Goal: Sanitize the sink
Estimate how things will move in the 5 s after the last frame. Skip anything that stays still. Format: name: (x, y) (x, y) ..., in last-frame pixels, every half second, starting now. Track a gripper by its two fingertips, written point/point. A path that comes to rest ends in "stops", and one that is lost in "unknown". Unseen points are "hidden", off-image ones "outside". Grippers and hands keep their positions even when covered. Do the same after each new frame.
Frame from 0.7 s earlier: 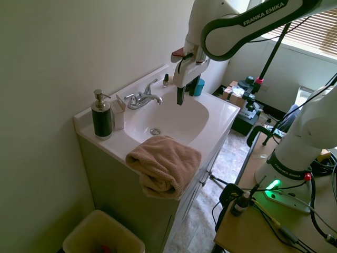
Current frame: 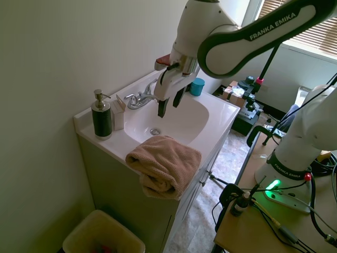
brown towel: (165, 166) (165, 166) (165, 167) (165, 165) (166, 156) (166, 147) (171, 140) (176, 137) (179, 131) (179, 126) (172, 129)
gripper: (174, 106)/(161, 116) (177, 144)/(163, 157) (175, 157)/(162, 172) (175, 157)/(163, 170) (172, 153)/(165, 159) (170, 145)/(167, 146) (176, 145)/(173, 145) (182, 136)/(180, 137) (185, 127)/(184, 129) (182, 122)/(182, 124) (177, 126)/(176, 127)

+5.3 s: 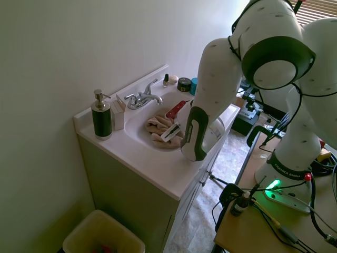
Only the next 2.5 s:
brown towel: (165, 132) (161, 134) (157, 137) (156, 141) (164, 152) (171, 160)
gripper: (173, 131)/(171, 132) (161, 139)/(159, 141) (158, 142)/(156, 143) (161, 144)/(158, 145) (168, 141)/(166, 142) (178, 143)/(174, 146)

